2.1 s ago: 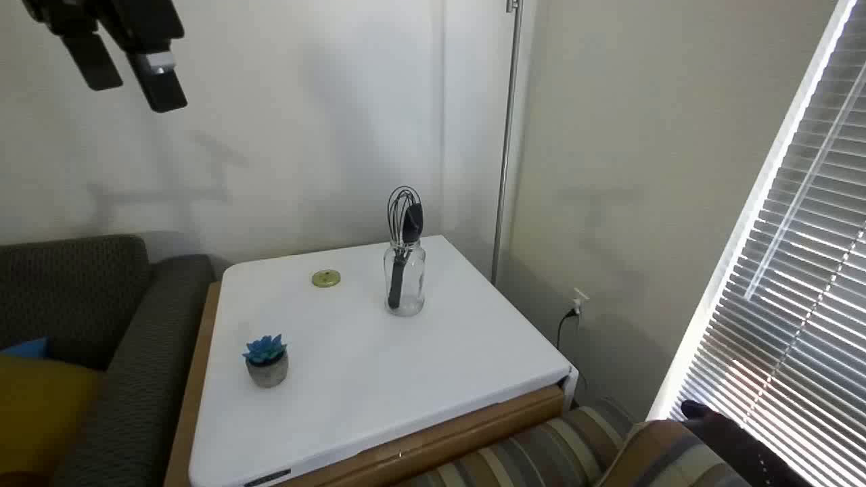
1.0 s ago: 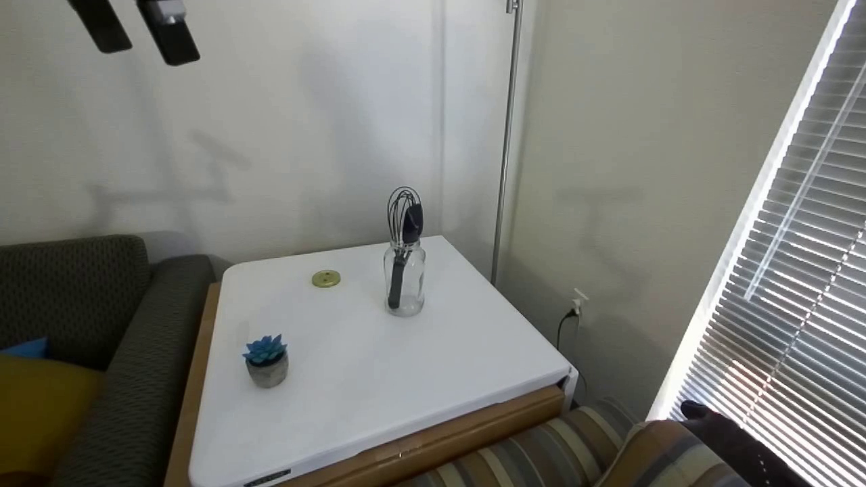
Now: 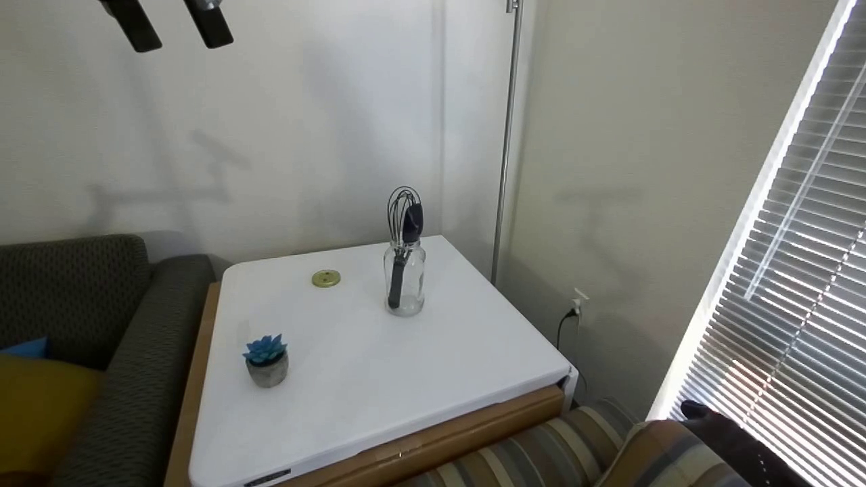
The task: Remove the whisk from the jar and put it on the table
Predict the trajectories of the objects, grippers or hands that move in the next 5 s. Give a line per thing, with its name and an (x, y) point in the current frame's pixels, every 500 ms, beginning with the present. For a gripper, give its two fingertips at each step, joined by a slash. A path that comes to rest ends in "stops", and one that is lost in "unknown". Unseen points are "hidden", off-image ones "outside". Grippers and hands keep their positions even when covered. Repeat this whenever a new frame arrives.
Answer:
gripper: (217, 44)/(152, 48) (279, 93)/(226, 90) (288, 117)/(244, 112) (290, 131)/(268, 123) (325, 153)/(320, 135) (314, 155)/(307, 140) (322, 197)/(326, 178) (336, 213)/(346, 193) (348, 211)/(355, 188) (361, 211)/(368, 187) (380, 193)/(388, 169)

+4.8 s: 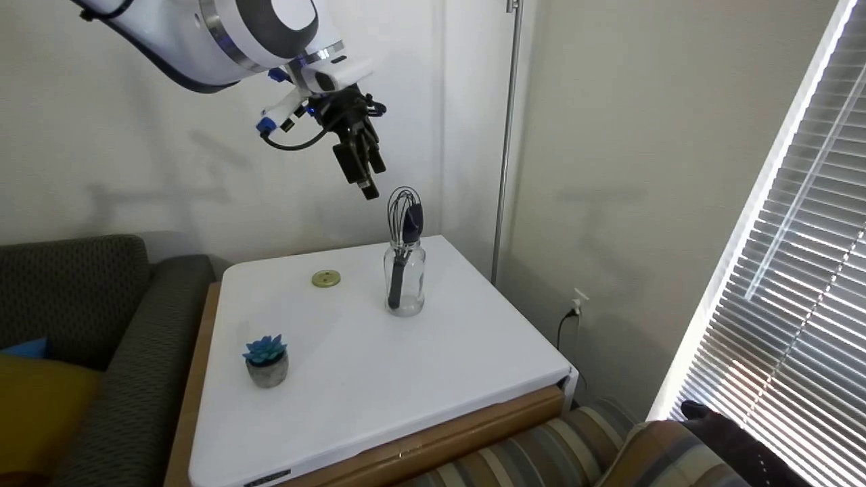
gripper: (373, 197)/(380, 173) (384, 187)/(390, 165) (382, 184)/(390, 160) (378, 203)/(389, 177) (389, 207)/(396, 179) (388, 214)/(395, 188) (394, 209)/(397, 196) (396, 202)/(396, 200) (396, 201)/(396, 200) (397, 199)/(397, 199) (396, 189)/(396, 189)

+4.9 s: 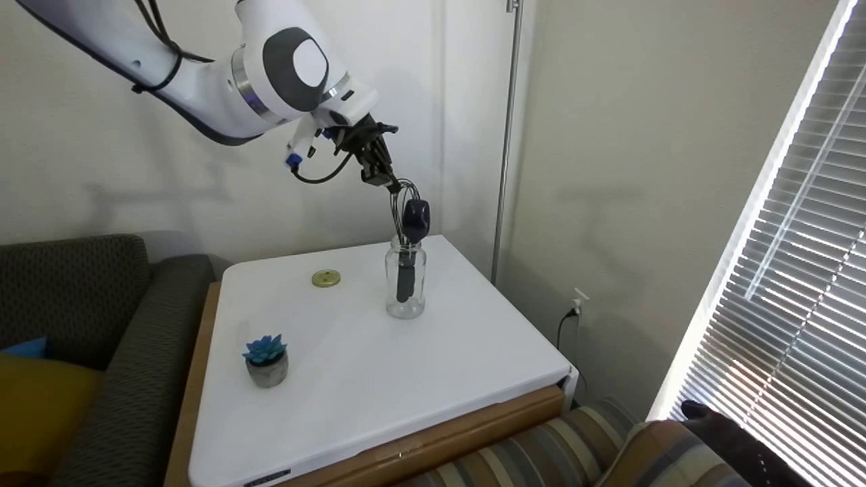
black wire whisk: (403, 234) (403, 230) (404, 223) (404, 217) (406, 210) (410, 200) (413, 185) (413, 172) (413, 166) (413, 161) (405, 153)
gripper: (397, 191)/(397, 190) (393, 186)/(393, 186) (386, 184)/(386, 183) (382, 170)/(382, 169) (386, 167)/(386, 166) (394, 154)/(394, 154) (398, 138)/(398, 137) (398, 124)/(398, 124) (398, 115)/(398, 114) (394, 112)/(394, 111) (393, 97)/(393, 96)

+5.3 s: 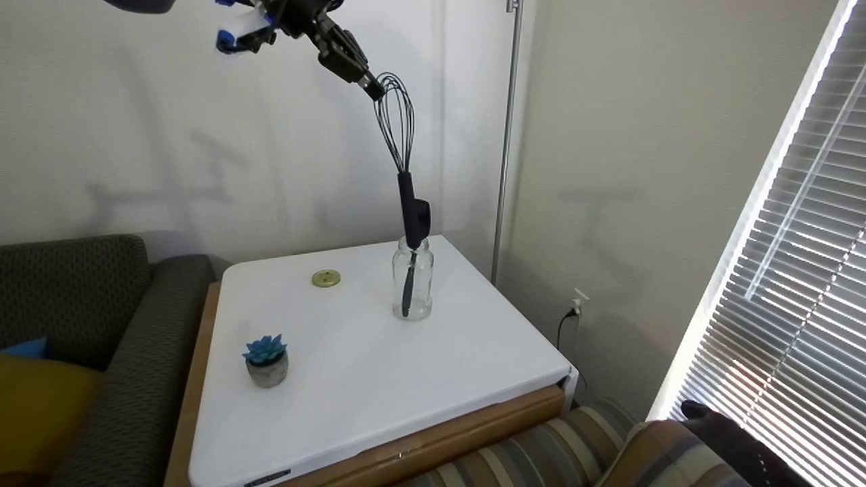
black wire whisk: (401, 150) (369, 169) (337, 211) (319, 240) (316, 251) (320, 256) (317, 264) (305, 281) (276, 313) (266, 322) (274, 327)
gripper: (380, 95)/(380, 95) (353, 105)/(353, 105) (328, 164)/(328, 164) (293, 186)/(292, 186) (292, 206)/(291, 206) (296, 202)/(295, 203) (286, 222)/(285, 223) (264, 249)/(263, 249) (235, 284)/(234, 284) (226, 293)/(224, 293) (245, 291)/(244, 291)

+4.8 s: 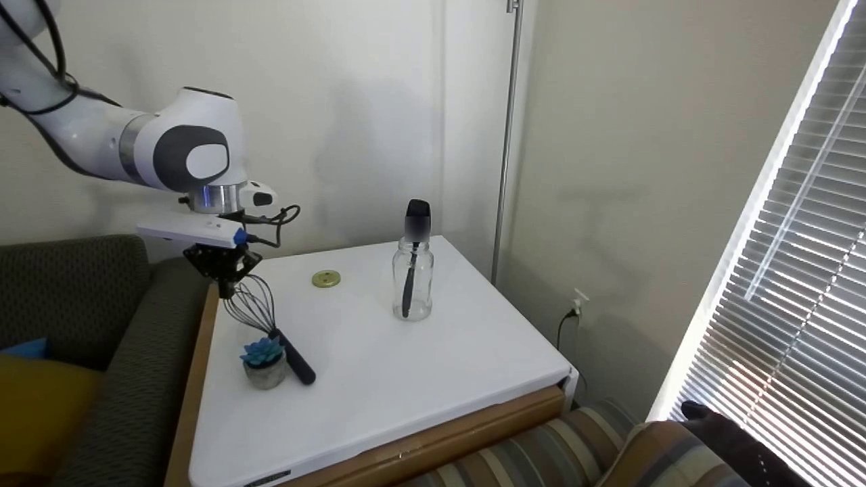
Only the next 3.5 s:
black wire whisk: (267, 325) (284, 331) (283, 337) (282, 342) (291, 341) (300, 340) stops
gripper: (229, 295)/(228, 295) (260, 294)/(259, 294) (254, 304)/(253, 304) (251, 313)/(241, 312) (271, 301)/(242, 298) (301, 250)/(267, 245) (310, 212)/(276, 206) (283, 162)/(249, 151)

